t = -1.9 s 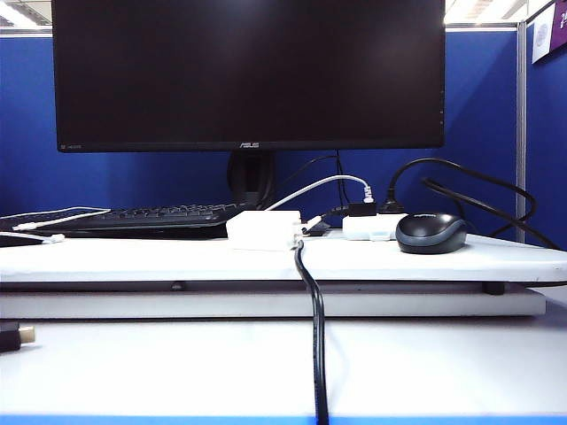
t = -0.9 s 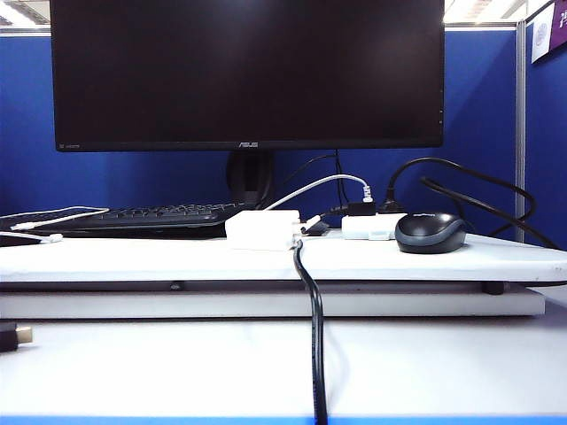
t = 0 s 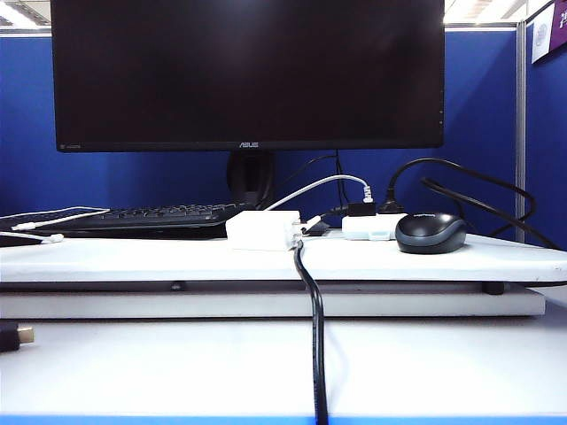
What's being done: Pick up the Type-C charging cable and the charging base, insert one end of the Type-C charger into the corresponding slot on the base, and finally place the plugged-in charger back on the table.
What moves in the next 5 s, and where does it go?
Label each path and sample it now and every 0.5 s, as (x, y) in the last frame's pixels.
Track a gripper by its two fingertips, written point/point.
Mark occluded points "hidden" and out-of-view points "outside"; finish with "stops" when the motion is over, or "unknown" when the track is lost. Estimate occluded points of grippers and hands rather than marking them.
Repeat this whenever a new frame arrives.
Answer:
robot's left gripper: outside (16, 30)/(17, 30) (10, 160)/(52, 174) outside/(42, 215) (6, 228)/(46, 239) (17, 243)/(56, 252) (38, 237)/(75, 246) (45, 244)/(80, 254) (38, 244)/(73, 256) (62, 245)/(92, 261) (73, 212)/(108, 225)

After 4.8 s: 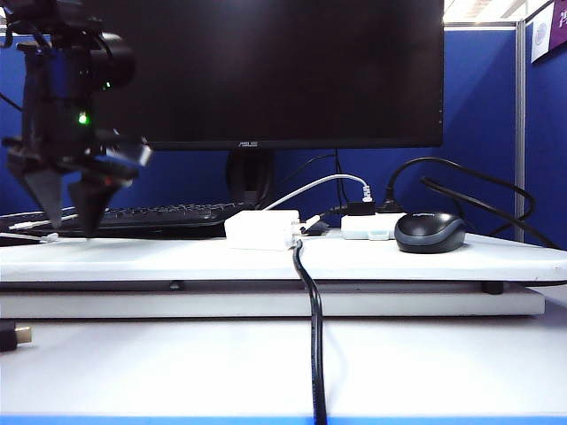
robot's left gripper: (63, 228)/(98, 242) (64, 230)/(99, 244) (54, 233)/(93, 247) (55, 227)/(100, 242) (53, 239)/(100, 253) (61, 255)/(111, 256) (56, 263)/(104, 263) (62, 262)/(110, 263) (65, 256)/(108, 259) (62, 252)/(104, 256) (63, 237)/(104, 240)

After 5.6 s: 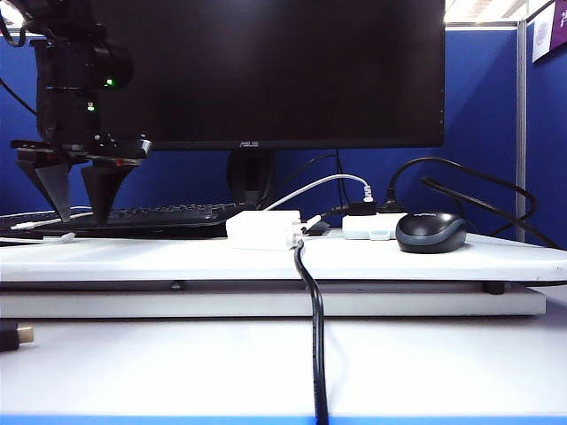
white charging cable: (49, 224) (49, 224) (49, 224) (49, 224) (50, 224) (52, 224) (64, 184) (77, 152) (85, 164) (85, 166) (81, 170)
robot's left gripper: (70, 226)/(106, 234) (66, 235)/(105, 242) (65, 241)/(106, 247) (64, 242)/(105, 247) (66, 248)/(103, 252) (85, 251)/(90, 251) (123, 205)/(125, 204) (197, 21)/(197, 18) outside outside outside
robot's right gripper: outside outside outside outside outside outside outside outside (351, 1)/(354, 4) (242, 107)/(276, 117) (238, 199)/(279, 188)

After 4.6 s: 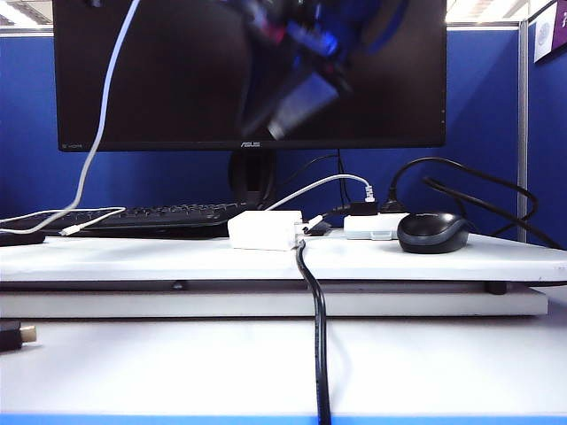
white charging cable: (85, 166) (80, 172) (78, 174) (77, 174) (77, 174) (77, 174) (76, 174) (75, 173) (69, 171) (61, 170) (60, 170)
white charging base: (263, 230) (263, 230) (263, 230) (261, 231) (255, 234) (254, 235) (248, 235) (242, 236) (222, 236) (206, 236) (215, 237)
robot's right gripper: (238, 139)/(276, 142) (240, 209)/(281, 196) (244, 218)/(287, 209) (299, 228)/(330, 205) (276, 224)/(309, 212) (249, 213)/(285, 209) (275, 231)/(308, 221) (261, 229)/(293, 222) (211, 238)/(246, 230) (183, 237)/(194, 210) (210, 262)/(219, 240)

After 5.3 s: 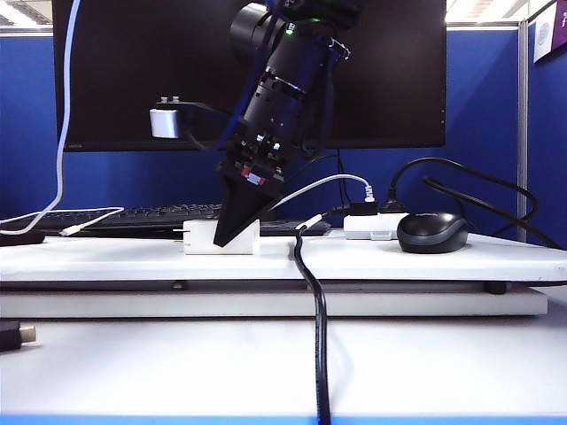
white charging cable: (59, 170) (60, 169) (84, 163) (95, 156) (105, 153) (112, 154) (133, 159) (137, 163) (143, 168) (148, 171) (152, 169)
white charging base: (221, 237) (237, 197) (297, 67) hidden hidden hidden hidden hidden hidden hidden hidden
robot's right gripper: (211, 255)/(219, 233) (222, 239)/(231, 225) (280, 27)/(304, 32) outside outside outside outside outside outside outside outside

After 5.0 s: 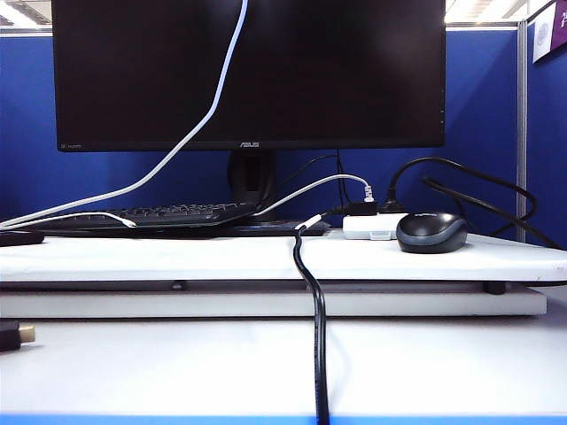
white charging cable: (152, 169) (152, 169) (150, 164) (150, 164) (150, 164) (150, 164) (150, 163) (150, 162) (151, 163) (149, 162) (147, 159)

